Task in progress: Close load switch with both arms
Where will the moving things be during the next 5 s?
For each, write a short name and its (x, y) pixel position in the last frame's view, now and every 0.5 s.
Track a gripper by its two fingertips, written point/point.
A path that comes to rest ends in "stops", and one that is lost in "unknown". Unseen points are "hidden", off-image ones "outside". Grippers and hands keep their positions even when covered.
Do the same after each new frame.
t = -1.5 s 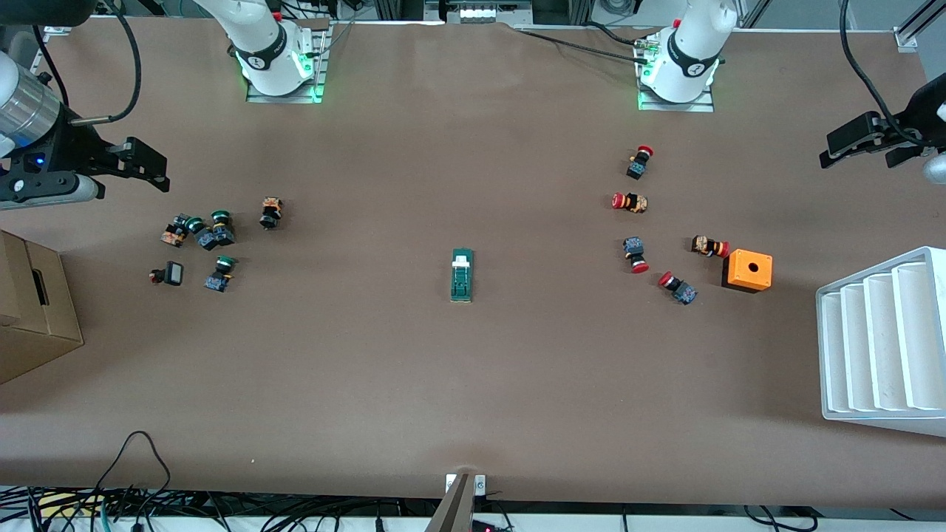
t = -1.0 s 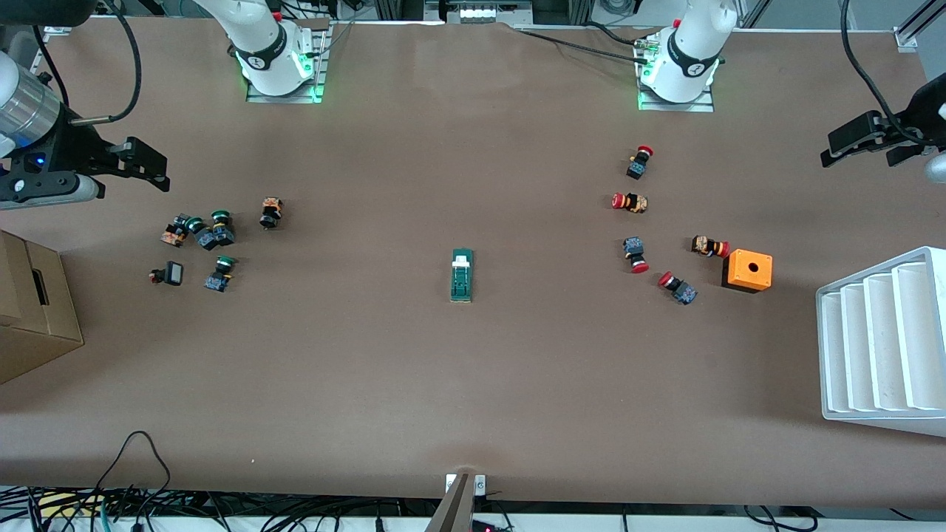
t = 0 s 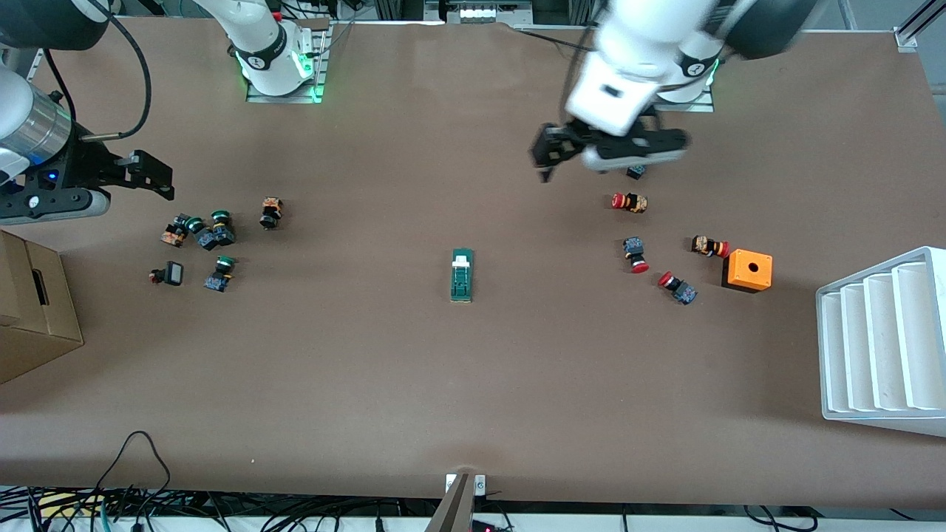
robot's left gripper: (544, 178)/(598, 171) (462, 203)/(511, 194) (434, 224)/(477, 220) (434, 236)/(473, 236) (442, 247)/(479, 249) (441, 251)/(478, 254) (439, 257)/(476, 261) (442, 264)/(471, 267) (448, 267)/(471, 269) stops
robot's right gripper: (112, 201)/(170, 195) (113, 210)/(170, 205) (109, 220)/(166, 207) (102, 228)/(157, 212) (130, 272)/(182, 257) (193, 293)/(237, 296) (295, 292)/(329, 314) (369, 288)/(395, 317) (422, 273)/(440, 299) (438, 260)/(450, 279) (448, 256)/(458, 273)

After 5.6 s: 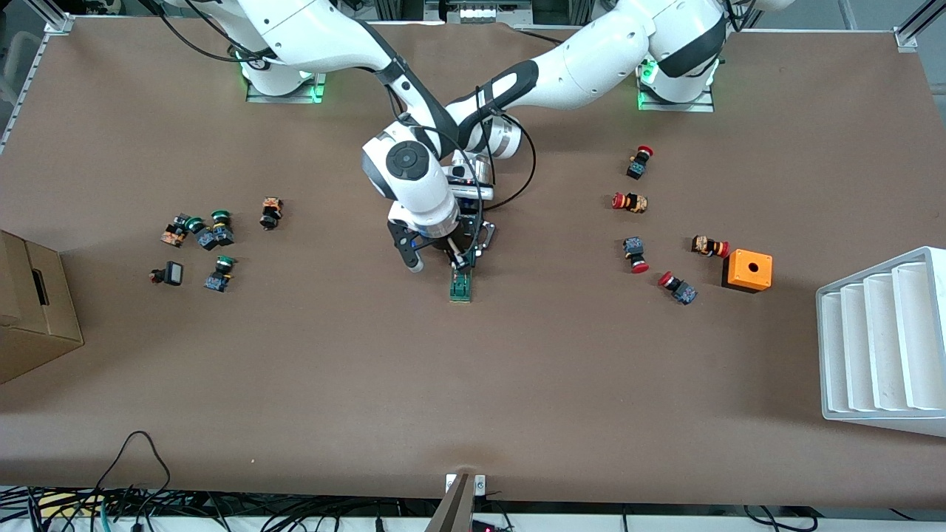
robot's right gripper: (455, 254)/(464, 270) (457, 255)/(465, 270) (457, 257)/(464, 269) (457, 258)/(463, 270) (457, 269)/(462, 279) (458, 271)/(461, 278) (458, 272)/(461, 279) (457, 275)/(460, 282) (457, 278)/(460, 286) (452, 297)/(455, 307) (452, 299)/(455, 308)

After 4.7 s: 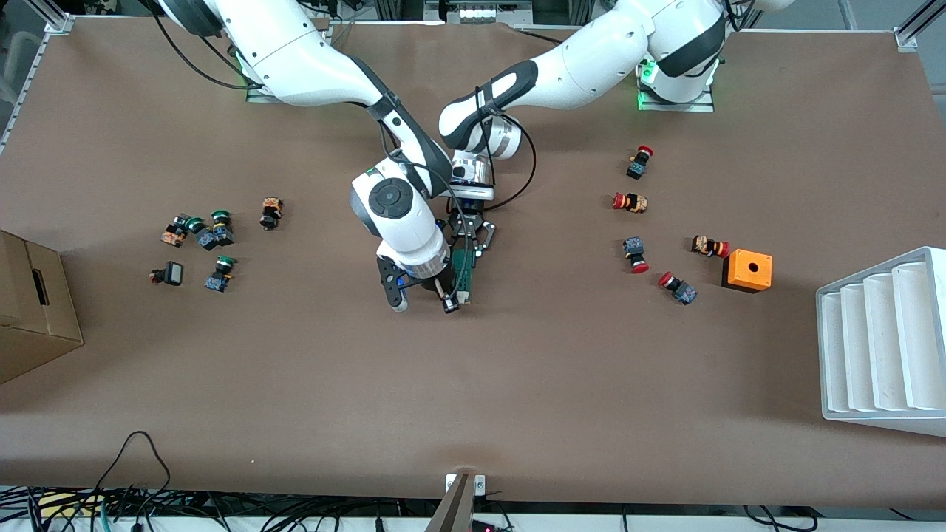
robot's left gripper: (451, 268)/(471, 270) (451, 268)/(471, 269) (451, 268)/(471, 269) (450, 268)/(475, 271) (437, 260)/(474, 265) (441, 253)/(481, 259) (484, 262)/(529, 266) (511, 256)/(558, 256) (598, 237)/(650, 239) (729, 218)/(785, 225) (807, 201)/(868, 212)
robot's right gripper: (451, 299)/(455, 308) (452, 299)/(455, 309) (443, 297)/(451, 316) (372, 281)/(397, 315) (274, 247)/(314, 271) (175, 214)/(224, 224) (134, 201)/(186, 203) (115, 195)/(170, 195) (109, 195)/(164, 195) (102, 197)/(158, 198) (94, 195)/(152, 195)

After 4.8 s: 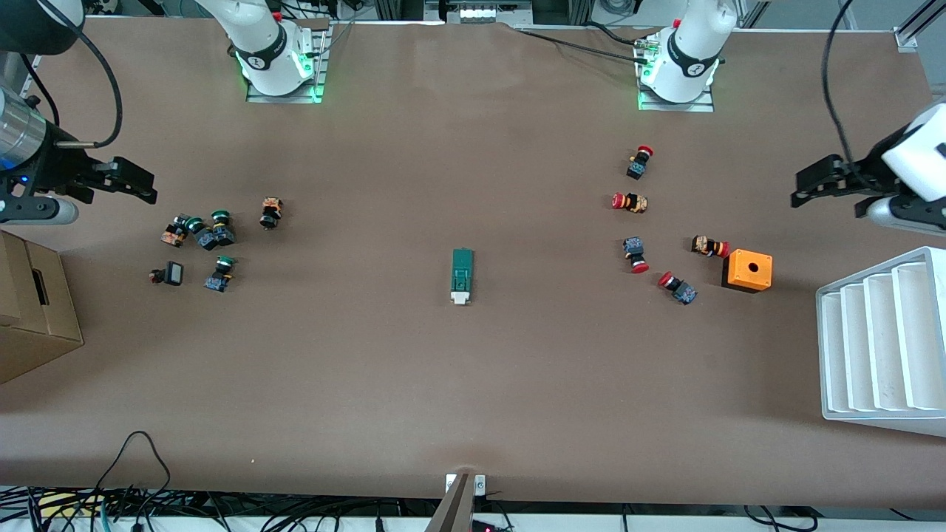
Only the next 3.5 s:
robot's left gripper: (792, 203)/(852, 213) (831, 200)/(894, 211) (836, 193)/(899, 193) (790, 191)/(852, 191) (792, 191)/(854, 190) (797, 190)/(860, 189) (797, 188)/(861, 188) unknown

